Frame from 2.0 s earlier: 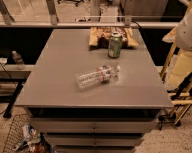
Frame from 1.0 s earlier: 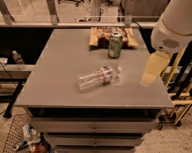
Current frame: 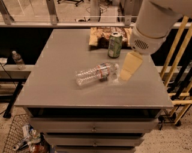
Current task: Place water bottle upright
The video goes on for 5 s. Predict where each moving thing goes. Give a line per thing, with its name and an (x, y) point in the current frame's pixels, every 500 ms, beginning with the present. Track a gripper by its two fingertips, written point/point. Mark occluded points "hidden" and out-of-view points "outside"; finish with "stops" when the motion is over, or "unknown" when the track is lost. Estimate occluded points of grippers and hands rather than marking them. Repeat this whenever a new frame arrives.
robot gripper with yellow fingers: (122, 82)/(132, 40) (112, 82)/(122, 41) (110, 85)/(117, 45) (111, 87)/(115, 47) (112, 87)/(112, 46) (114, 85)/(106, 47) (120, 82)/(100, 50) (125, 80)/(98, 53) (126, 83)/(99, 54) (123, 85)/(97, 57) (119, 85)/(99, 60)

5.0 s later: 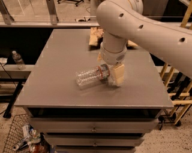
clear plastic water bottle: (97, 74) (95, 76) (92, 76) (89, 71) (89, 70) (90, 60) (88, 51) (90, 50) (93, 49) (96, 48) (100, 46)
robot gripper with yellow fingers: (119, 85)/(99, 60) (113, 83)/(101, 65) (107, 81)/(99, 65) (106, 74)/(95, 59) (107, 73)/(95, 58) (107, 60)/(93, 46) (104, 49)/(88, 36) (105, 46)/(90, 34) (107, 43)/(91, 33) (108, 40)/(92, 31) (110, 36)/(95, 30)

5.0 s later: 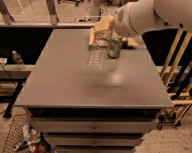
clear plastic water bottle: (100, 46) (100, 46) (99, 51) (98, 55) (96, 55) (96, 56) stops
robot gripper with yellow fingers: (110, 36)/(95, 30) (110, 36)/(94, 31) (107, 38)/(92, 36) (102, 39)/(89, 43) (100, 38)/(87, 43) (99, 38)/(87, 45) (100, 39)/(89, 47) (99, 39)/(88, 49) (98, 40)/(87, 52) stops

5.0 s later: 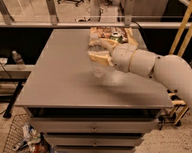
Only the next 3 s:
clear plastic water bottle: (97, 57) (99, 57) (100, 56) (100, 56) (100, 56) (100, 56) (103, 54)
robot gripper with yellow fingers: (99, 40)/(88, 53) (102, 41)/(91, 52) (103, 41)/(92, 51) (103, 40)/(93, 50) (103, 41)/(92, 51) (108, 39)/(88, 60) (113, 35)/(86, 65)

